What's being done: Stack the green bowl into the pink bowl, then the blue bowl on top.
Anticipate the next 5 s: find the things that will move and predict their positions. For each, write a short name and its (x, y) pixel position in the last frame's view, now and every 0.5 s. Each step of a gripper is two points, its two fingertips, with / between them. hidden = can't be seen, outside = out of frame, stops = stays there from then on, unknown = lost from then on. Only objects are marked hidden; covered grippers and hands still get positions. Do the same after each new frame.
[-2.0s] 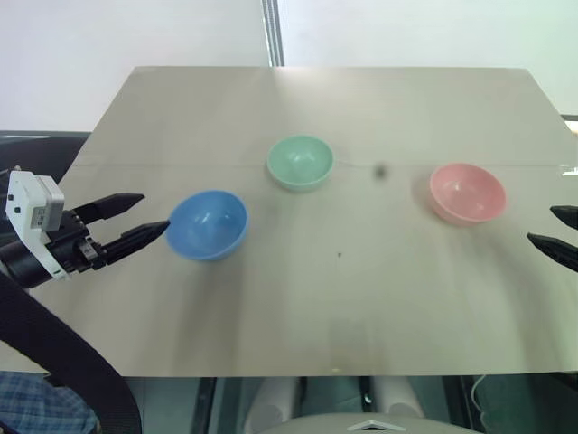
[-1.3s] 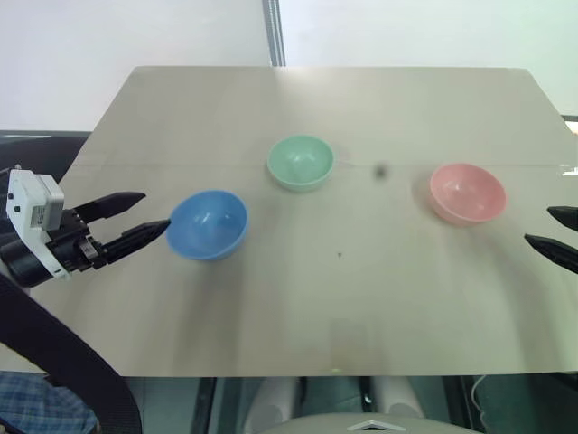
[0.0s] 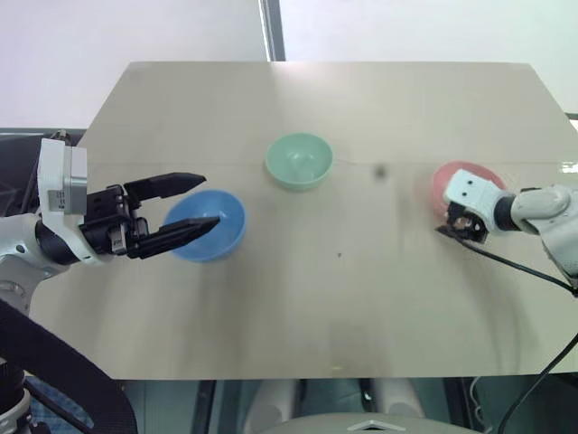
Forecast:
pink bowl: (469, 192) (425, 191) (352, 210) (328, 227) (321, 230) (315, 231) (311, 231) (316, 230) (321, 228) (326, 227) (326, 227)
green bowl: (300, 163) (295, 162) (293, 162) (293, 162) (289, 162) (280, 162) (275, 163) (281, 162) (288, 162) stops
blue bowl: (205, 226) (201, 227) (199, 228) (199, 228) (195, 230) (189, 233) (183, 236) (187, 232) (195, 228) stops
left gripper: (207, 179)/(220, 219) (209, 181)/(223, 220) (213, 179)/(226, 218) (212, 179)/(225, 218) (210, 179)/(223, 217) (208, 182)/(221, 219) (206, 185)/(218, 223) (199, 187)/(210, 224) (197, 177)/(213, 209) (238, 153)/(249, 186) (276, 171)/(275, 197)
right gripper: (454, 207)/(435, 229) (418, 213)/(412, 221) (349, 230)/(346, 246) (326, 211)/(327, 244) (317, 164)/(316, 201) (295, 156)/(296, 182) (277, 171)/(276, 195) (305, 129)/(289, 169) (428, 181)/(413, 219) (457, 181)/(445, 226) (459, 177)/(445, 223)

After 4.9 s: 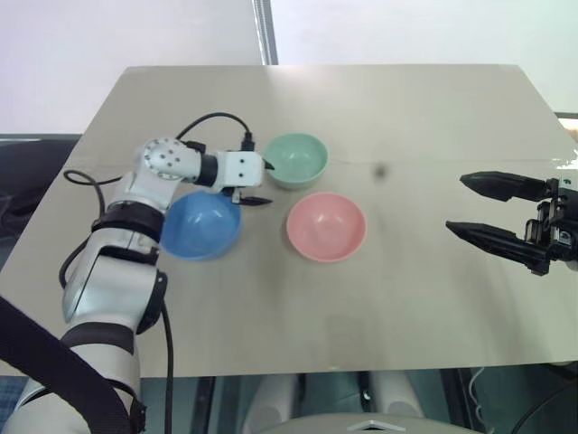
green bowl: (294, 161) (283, 153) (315, 135) (331, 187) (329, 218) (326, 220) stops
blue bowl: (200, 225) (195, 228) (191, 230) (193, 226) (191, 228) (184, 229) (162, 229) (154, 228) (155, 228) (155, 229) (175, 214)
left gripper: (275, 168)/(274, 201) (281, 180)/(283, 184) (303, 169)/(305, 175) (307, 221)/(306, 227) (331, 202)/(307, 240) (269, 205)/(253, 243) (251, 212)/(235, 252) (201, 225)/(188, 267) (161, 239)/(155, 281) (164, 254)/(163, 273) (175, 244)/(180, 251)
right gripper: (459, 178)/(444, 223) (461, 175)/(446, 221) (460, 175)/(445, 222) (457, 184)/(444, 232) (457, 184)/(444, 232) (453, 183)/(444, 235) (448, 186)/(440, 238) stops

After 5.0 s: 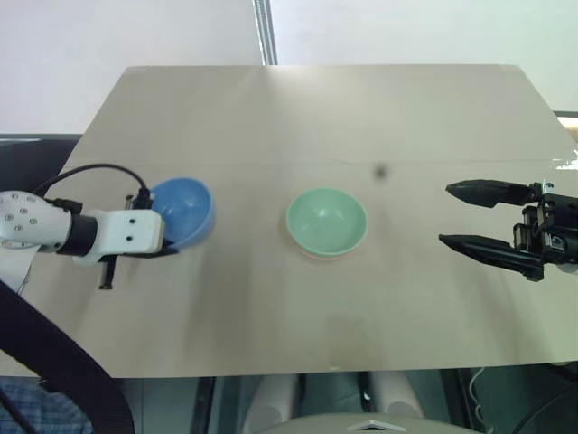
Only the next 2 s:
blue bowl: (175, 214) (228, 169) (307, 156) (330, 208) (326, 212)
left gripper: (175, 244)/(180, 251) (217, 211)/(220, 220) (294, 204)/(295, 212) (313, 189)/(299, 228) (270, 167)/(259, 225)

